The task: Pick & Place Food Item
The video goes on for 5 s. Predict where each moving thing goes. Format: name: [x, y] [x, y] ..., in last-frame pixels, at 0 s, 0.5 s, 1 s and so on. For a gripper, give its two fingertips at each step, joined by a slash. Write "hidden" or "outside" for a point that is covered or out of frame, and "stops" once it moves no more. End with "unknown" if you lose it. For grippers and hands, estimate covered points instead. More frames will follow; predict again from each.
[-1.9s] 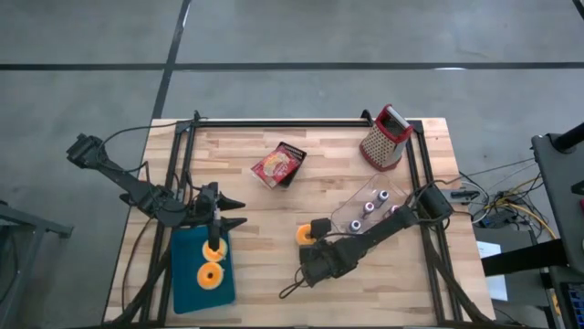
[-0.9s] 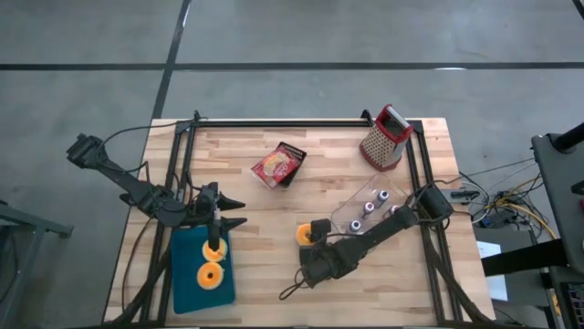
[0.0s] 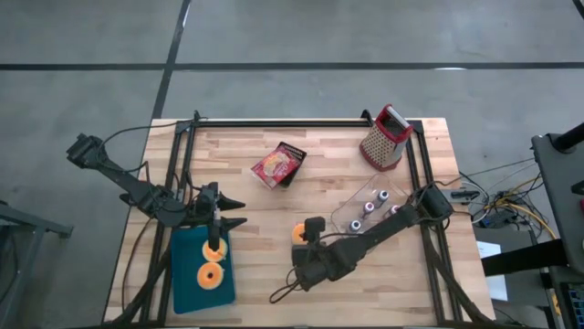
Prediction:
pink-frosted donut: [303, 234] [303, 234] [303, 234] [303, 233] [303, 232] [304, 232] [304, 233] [303, 233] [301, 234] [298, 243] [291, 244]
robot's right gripper: [300, 243]/[300, 235] [299, 246]/[300, 236] [298, 247]/[300, 236] [300, 250]/[301, 235] [304, 246]/[306, 233] [305, 247]/[306, 238] [305, 244]/[306, 240] [303, 242]/[303, 237] [298, 236]/[299, 231] [300, 253]/[300, 249] [293, 256]/[293, 252]

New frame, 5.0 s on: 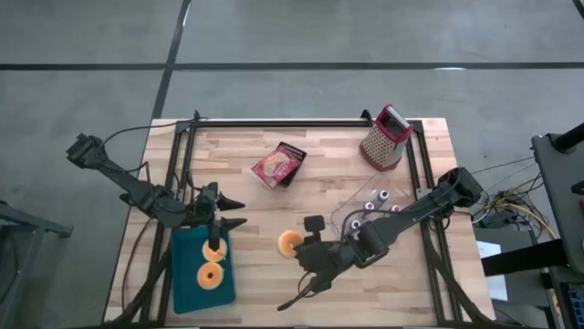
pink-frosted donut: [291, 244] [291, 248] [284, 260] [277, 272] [270, 270] [263, 259] [257, 250] stops
robot's left gripper: [245, 205]/[247, 220] [245, 206]/[247, 220] [246, 205]/[247, 220] [245, 232]/[238, 249] [243, 240]/[234, 257] [243, 237]/[235, 255] [242, 236]/[235, 253] [252, 229]/[246, 247] [254, 238]/[246, 255] [254, 236]/[246, 254] [258, 235]/[251, 253]
robot's right gripper: [293, 256]/[293, 252] [293, 257]/[292, 252] [283, 267]/[283, 262] [279, 285]/[278, 280] [277, 280]/[275, 275] [270, 272]/[268, 268] [265, 260]/[262, 256] stops

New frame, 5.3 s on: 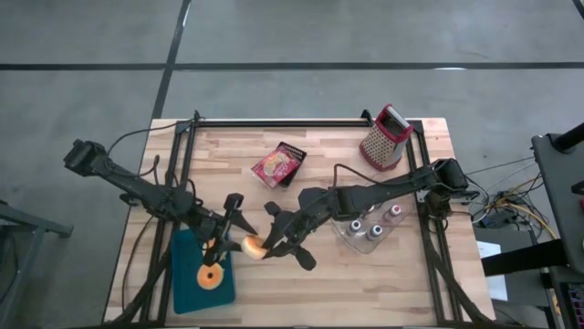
pink-frosted donut: [255, 248] [255, 248] [255, 248] [255, 249] [256, 249] [255, 238] [252, 221] [245, 206] [224, 213] [205, 236] [190, 252]
robot's left gripper: [257, 236]/[250, 252] [255, 242]/[251, 249] [254, 242]/[251, 249] [255, 242]/[252, 250] [255, 242]/[252, 250] [255, 238]/[252, 245] [252, 214]/[251, 221] [243, 201]/[243, 207] [223, 211]/[225, 216] [198, 233]/[201, 237] [188, 243]/[193, 247]
robot's right gripper: [263, 256]/[260, 252] [263, 256]/[260, 252] [263, 257]/[259, 250] [263, 260]/[257, 244] [264, 262]/[257, 244] [276, 265]/[270, 251] [284, 268]/[279, 253] [292, 269]/[289, 255] [297, 255]/[297, 239] stops

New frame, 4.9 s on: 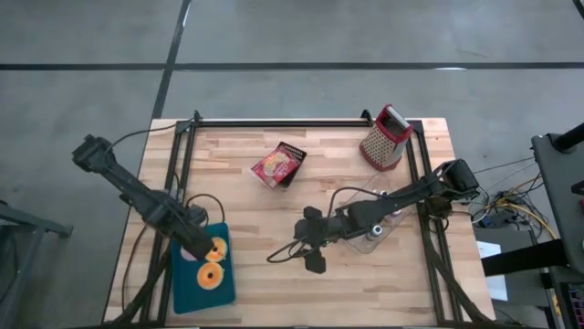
pink-frosted donut: [192, 250] [183, 260] [189, 258] [191, 260] [192, 263] [190, 263] [189, 265] [194, 274] stops
robot's left gripper: [190, 241]/[195, 244] [182, 251]/[186, 255] [188, 249]/[192, 253] [193, 253]/[197, 257] [192, 254]/[197, 257] [188, 255]/[193, 259] [185, 252]/[194, 258] [185, 251]/[199, 259] [194, 244]/[206, 253] [243, 208]/[247, 226] [260, 246]/[256, 257]

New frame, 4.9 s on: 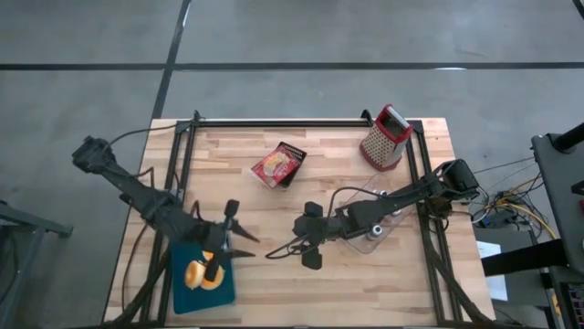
robot's left gripper: [260, 241]/[256, 254] [260, 248]/[260, 249] [267, 217]/[267, 217] [270, 204]/[270, 204] [258, 187]/[258, 187] [238, 171]/[238, 171] [228, 185]/[228, 185] [219, 194]/[219, 194] stops

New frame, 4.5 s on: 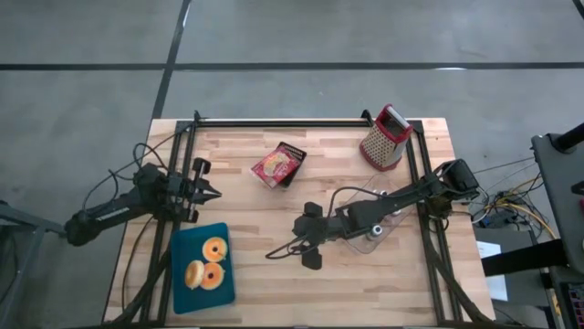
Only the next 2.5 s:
robot's right gripper: [291, 248]/[293, 232] [290, 248]/[290, 231] [297, 231]/[297, 214] [341, 213]/[341, 197] [363, 205]/[363, 190] [374, 198]/[373, 183]

